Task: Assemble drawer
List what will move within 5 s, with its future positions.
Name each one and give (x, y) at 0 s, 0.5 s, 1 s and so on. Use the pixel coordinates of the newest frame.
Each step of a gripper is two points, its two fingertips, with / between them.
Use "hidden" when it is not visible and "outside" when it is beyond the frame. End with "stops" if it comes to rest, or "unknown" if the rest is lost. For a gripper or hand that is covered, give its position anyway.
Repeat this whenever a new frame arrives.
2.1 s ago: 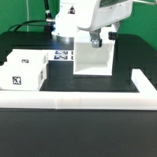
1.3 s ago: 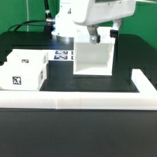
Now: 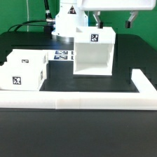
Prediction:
white drawer housing: (94, 51) (94, 51) (94, 51) (95, 51) (96, 51) (96, 53) (96, 62) (101, 67) (102, 65) (103, 63) (108, 62)
gripper: (102, 28)/(126, 27) (101, 31)/(124, 30) (102, 36)/(124, 36) (109, 37)/(117, 36) (113, 36)/(114, 36) (112, 37)/(114, 37) (114, 45)/(116, 45) (122, 49)/(124, 49) (123, 48)/(125, 48) (127, 48)/(129, 48) (127, 49)/(128, 49)

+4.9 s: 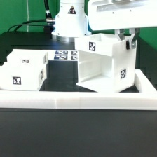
white drawer housing: (106, 62) (112, 62) (117, 62) (121, 64) (124, 67) (126, 68) (128, 70) (124, 71) stops
gripper: (128, 48)/(129, 48) (129, 47)/(130, 48) (130, 49)/(131, 49) (131, 52)/(131, 52) (134, 55)/(135, 56) (142, 59)/(142, 59) (142, 59)/(143, 59) (139, 57)/(147, 62) (133, 48)/(146, 52) (124, 33)/(143, 32) (106, 34)/(134, 32)

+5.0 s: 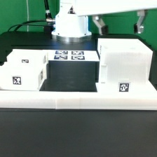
white drawer with knob: (23, 76) (23, 76) (23, 76) (23, 76) (23, 76) (23, 76) (23, 76) (24, 76) (25, 76) (26, 75) (34, 68)
gripper: (106, 34)/(134, 32) (80, 37)/(110, 33) (55, 44)/(83, 42) (49, 50)/(76, 49) (34, 57)/(61, 55) (29, 70)/(55, 69) (31, 78)/(56, 77) (38, 78)/(50, 78) (43, 78)/(45, 78) (46, 76)/(48, 75) (52, 67)/(53, 67)

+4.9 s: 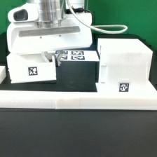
white drawer housing: (124, 71) (124, 71) (124, 71) (124, 71) (124, 71) (124, 71) (124, 71) (125, 70) (127, 70) (127, 69) (128, 70)
white drawer with knob: (33, 68) (39, 70) (52, 74) (57, 76) (65, 77) (71, 78) (78, 81) (84, 82) (90, 83) (92, 82) (93, 83)
gripper: (53, 67)/(54, 67) (54, 68)/(55, 68) (60, 69)/(61, 69) (60, 71)/(60, 71) (58, 72)/(58, 71) (68, 75)/(68, 74) (70, 77)/(70, 76) (76, 78)/(76, 77) (81, 79)/(81, 78) (84, 79)/(84, 79) (84, 80)/(83, 79)

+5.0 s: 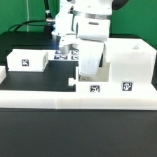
white drawer housing: (128, 70) (126, 70) (124, 70) (124, 70) (124, 70) (124, 70) (124, 70) (124, 70) (124, 70) (125, 69) (126, 69)
white drawer with knob: (93, 83) (91, 83) (89, 83) (89, 83) (89, 83) (89, 83) (89, 83) (89, 83) (89, 83) (92, 83) (94, 83)
gripper: (84, 80)/(83, 79) (78, 78)/(78, 78) (81, 79)/(82, 70) (72, 65)/(72, 56) (57, 68)/(56, 57) (49, 75)/(49, 63) (43, 78)/(44, 65) (47, 83)/(47, 69) (62, 84)/(62, 69) (70, 86)/(69, 72) (68, 88)/(68, 73)

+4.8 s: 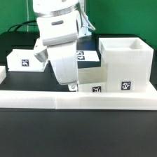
white drawer with knob: (94, 83) (94, 83) (95, 83) (96, 82) (95, 83) (94, 83) (95, 83) (99, 82) (100, 83) (99, 83) (115, 82)
gripper: (74, 87)/(73, 73) (67, 88)/(66, 73) (73, 87)/(70, 73) (75, 88)/(70, 74) (74, 88)/(69, 74) (59, 85)/(56, 73) (62, 86)/(60, 74) (71, 89)/(72, 75) (71, 89)/(71, 75) (71, 88)/(70, 74) (93, 85)/(89, 71)

